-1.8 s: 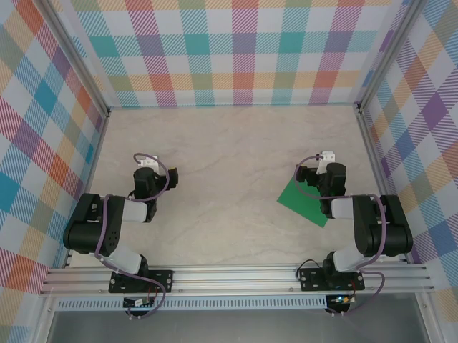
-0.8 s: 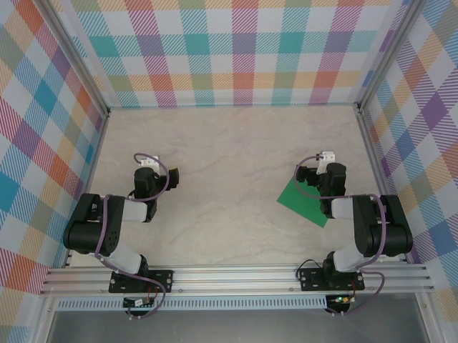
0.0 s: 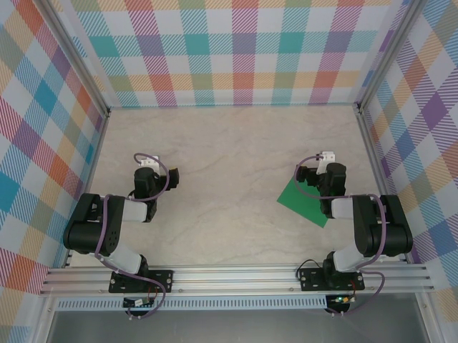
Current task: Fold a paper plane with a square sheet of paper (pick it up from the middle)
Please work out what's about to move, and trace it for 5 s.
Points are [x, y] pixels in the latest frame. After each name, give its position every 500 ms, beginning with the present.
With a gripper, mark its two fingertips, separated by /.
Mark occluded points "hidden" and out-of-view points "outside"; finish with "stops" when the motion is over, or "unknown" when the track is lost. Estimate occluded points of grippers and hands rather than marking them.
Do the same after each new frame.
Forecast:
green square paper sheet: [311, 196] [311, 196] [311, 196] [311, 196] [311, 196] [304, 195] [284, 192] [269, 190] [267, 191] stops
robot's left gripper: [149, 170]/[172, 169] [149, 170]/[172, 169] [152, 159]/[176, 160] [144, 161]/[165, 150] [143, 176]/[163, 165] [153, 188]/[172, 176] [157, 190]/[176, 179] [164, 193]/[182, 181] [174, 205]/[190, 194] [174, 211]/[190, 199] [177, 212]/[193, 201]
robot's right gripper: [301, 165]/[325, 164] [301, 165]/[325, 164] [305, 150]/[328, 153] [297, 165]/[317, 178] [295, 177]/[313, 192] [288, 175]/[306, 189] [268, 180]/[287, 187] [239, 183]/[258, 188] [267, 176]/[285, 183] [264, 191]/[280, 200] [259, 193]/[276, 202]

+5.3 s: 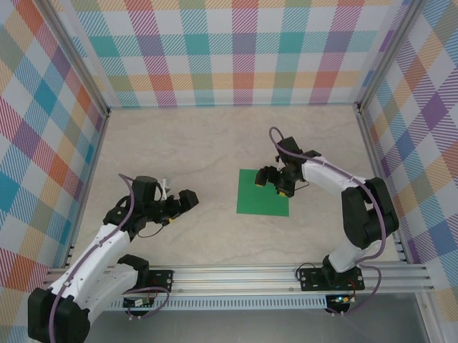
robot's left gripper: [182, 212]/[198, 201] [190, 203]/[208, 193] [232, 188]/[243, 184] [241, 190]/[248, 188] [243, 191]/[249, 189] stops
robot's right gripper: [258, 185]/[276, 193] [253, 191]/[275, 193] [266, 175]/[284, 183] [271, 174]/[287, 182] [274, 175]/[290, 184] [276, 177]/[288, 184] [268, 179]/[279, 186] [277, 169]/[289, 175] [276, 173]/[287, 178] [268, 177]/[279, 183] [266, 183]/[277, 193]

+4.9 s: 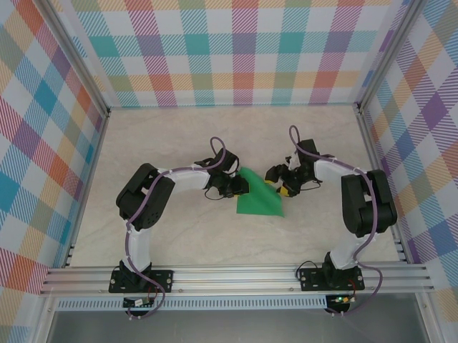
green square paper sheet: [259, 193] [260, 192] [261, 192] [261, 191] [260, 193] [260, 194] [258, 193] [253, 190] [247, 187] [249, 191] [250, 190]
robot's left gripper: [243, 194]/[248, 193] [243, 194]/[248, 193] [243, 194]/[248, 193] [243, 195]/[251, 194] [265, 198]/[285, 200] [266, 198]/[284, 199] [268, 199]/[272, 199] [257, 193]/[257, 193] [252, 187]/[253, 187] [245, 194]/[245, 194] [243, 192]/[247, 191]
robot's right gripper: [265, 182]/[276, 190] [266, 177]/[277, 188] [270, 167]/[277, 174] [274, 174]/[275, 174] [276, 173]/[277, 174] [276, 175]/[277, 176] [276, 175]/[279, 178] [275, 166]/[285, 175] [263, 177]/[274, 186] [255, 178]/[266, 186] [256, 186]/[264, 192]

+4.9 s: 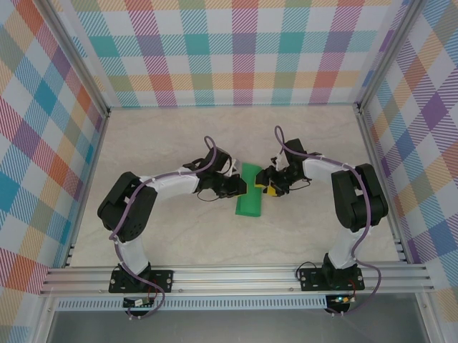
robot's left gripper: [244, 192]/[246, 192] [231, 186]/[241, 183] [221, 185]/[232, 183] [221, 186]/[232, 183] [221, 186]/[232, 183] [221, 186]/[232, 184] [224, 186]/[234, 183] [229, 190]/[236, 188] [240, 187]/[243, 186] stops

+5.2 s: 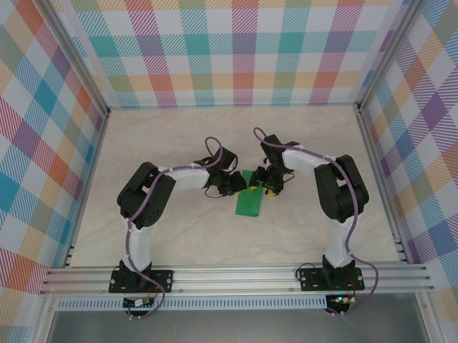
robot's right gripper: [253, 189]/[266, 193] [256, 185]/[270, 190] [257, 183]/[257, 184] [256, 193]/[257, 194] [258, 197]/[258, 197] [257, 199]/[257, 199] [255, 199]/[260, 203] [249, 192]/[261, 203] [246, 188]/[259, 200] [243, 192]/[258, 206] [242, 199]/[258, 211]

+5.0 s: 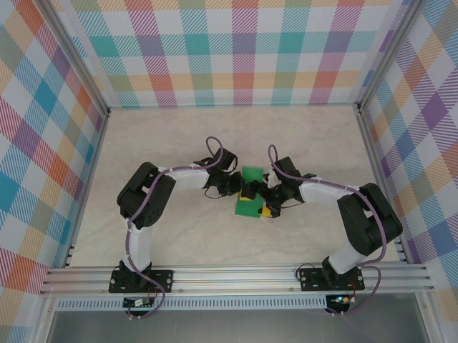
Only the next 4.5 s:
robot's right gripper: [241, 198]/[258, 211] [243, 200]/[260, 213] [251, 202]/[251, 202] [255, 206]/[255, 206] [256, 212]/[256, 212] [257, 215]/[257, 216] [256, 208]/[256, 208] [258, 208]/[258, 208] [257, 191]/[257, 191] [258, 191]/[259, 191]

